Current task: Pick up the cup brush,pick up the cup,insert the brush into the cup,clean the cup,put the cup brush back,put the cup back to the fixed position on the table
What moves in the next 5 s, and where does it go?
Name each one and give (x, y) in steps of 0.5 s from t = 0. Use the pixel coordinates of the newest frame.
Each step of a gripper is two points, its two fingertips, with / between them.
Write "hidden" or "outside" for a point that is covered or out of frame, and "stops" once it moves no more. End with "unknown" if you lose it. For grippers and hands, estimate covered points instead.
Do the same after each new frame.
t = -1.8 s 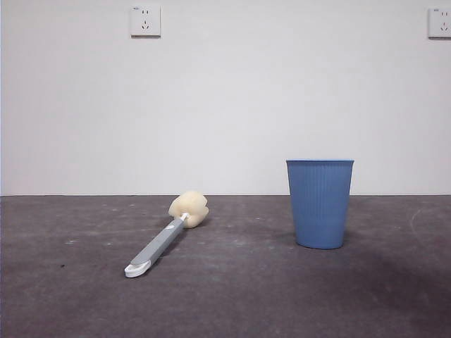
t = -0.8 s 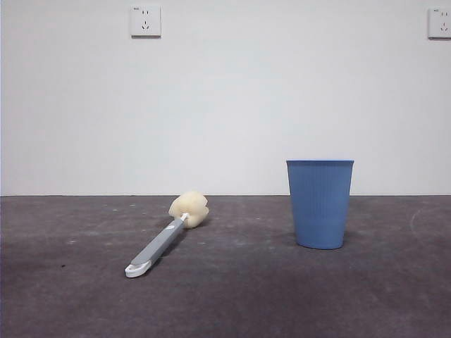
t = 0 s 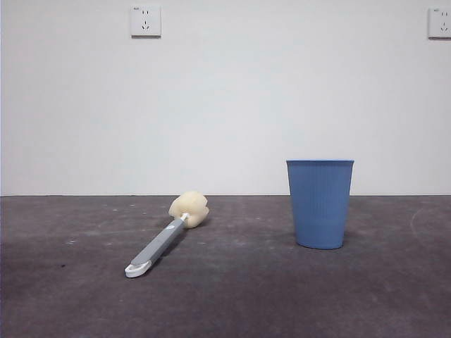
sponge cup brush with grey handle: (169, 232) (169, 232) (169, 232) (169, 232) (169, 232) (169, 233) (158, 179) (122, 78) (106, 70) (102, 73) (100, 78)
blue ribbed plastic cup: (320, 203) (320, 203) (320, 203) (320, 203) (320, 203) (320, 203) (320, 203) (320, 203) (320, 203) (319, 202) (319, 186)
left gripper: outside outside (10, 118)/(68, 77) (68, 188)/(133, 172) (113, 245)/(179, 249) (118, 258)/(157, 264) (110, 200)/(126, 205) (67, 93)/(80, 96) (42, 84)/(54, 86) (35, 87)/(46, 89) (25, 92)/(36, 94)
right gripper: outside outside outside outside outside outside outside (342, 104)/(406, 142) (302, 174)/(365, 188) (287, 197)/(344, 204) (288, 189)/(340, 192)

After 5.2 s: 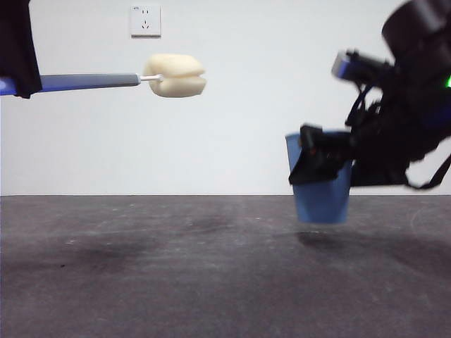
sponge cup brush with grey handle: (99, 81) (113, 107) (139, 120) (182, 154) (145, 156) (141, 148) (185, 165) (70, 107) (104, 16) (168, 134) (179, 192)
blue ribbed plastic cup: (320, 176) (368, 156) (354, 140) (316, 153) (310, 154) (306, 152) (307, 155) (311, 155) (327, 76) hidden hidden
left gripper: (20, 94)/(30, 96) (0, 114)/(4, 117) (2, 124)/(3, 128) (63, 160)/(69, 164) (12, 158)/(14, 163) (11, 147)/(12, 151) (69, 171)/(76, 176) outside (48, 35)/(59, 37) (132, 157)/(150, 163) (148, 218)/(168, 226)
right gripper: (290, 182)/(341, 183) (354, 189)/(361, 172) (358, 182)/(355, 164) (329, 201)/(323, 178) (325, 204)/(318, 180) (320, 203)/(315, 178) (321, 205)/(316, 180) (316, 204)/(321, 180) (294, 98)/(358, 76) outside outside

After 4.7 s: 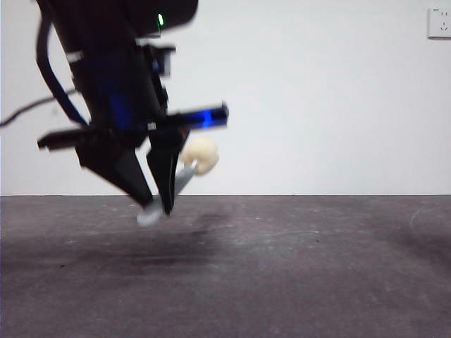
sponge cup brush with grey handle: (180, 181) (178, 202) (177, 223) (182, 233) stops
blue ribbed plastic cup: hidden hidden hidden hidden (402, 12) (328, 73) (314, 158) (315, 195) (315, 202) stops
left gripper: (149, 206)/(168, 214) (148, 229)/(167, 236) (146, 250)/(167, 257) (141, 257)/(184, 256) (127, 220)/(174, 219) (98, 88)/(141, 75) (37, 17)/(79, 3) (16, 9)/(56, 0) (10, 13)/(50, 0) (5, 15)/(46, 0) (12, 11)/(52, 0)
right gripper: outside outside outside outside outside (289, 75)/(354, 84) (283, 163)/(337, 168) (285, 201)/(336, 202) (285, 214)/(342, 214) (300, 187)/(369, 194) (332, 62)/(400, 130)

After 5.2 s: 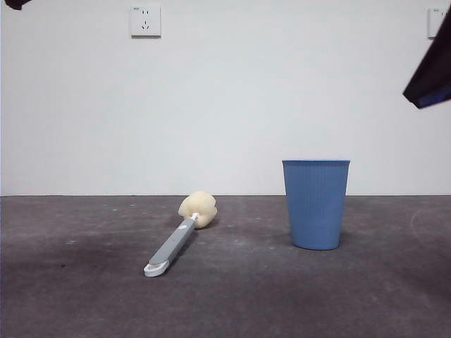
right gripper: (345, 0)/(410, 101) (432, 98)/(412, 101) (450, 120)/(413, 101) (450, 120)/(413, 101) (450, 120)/(413, 101) outside outside outside outside outside outside

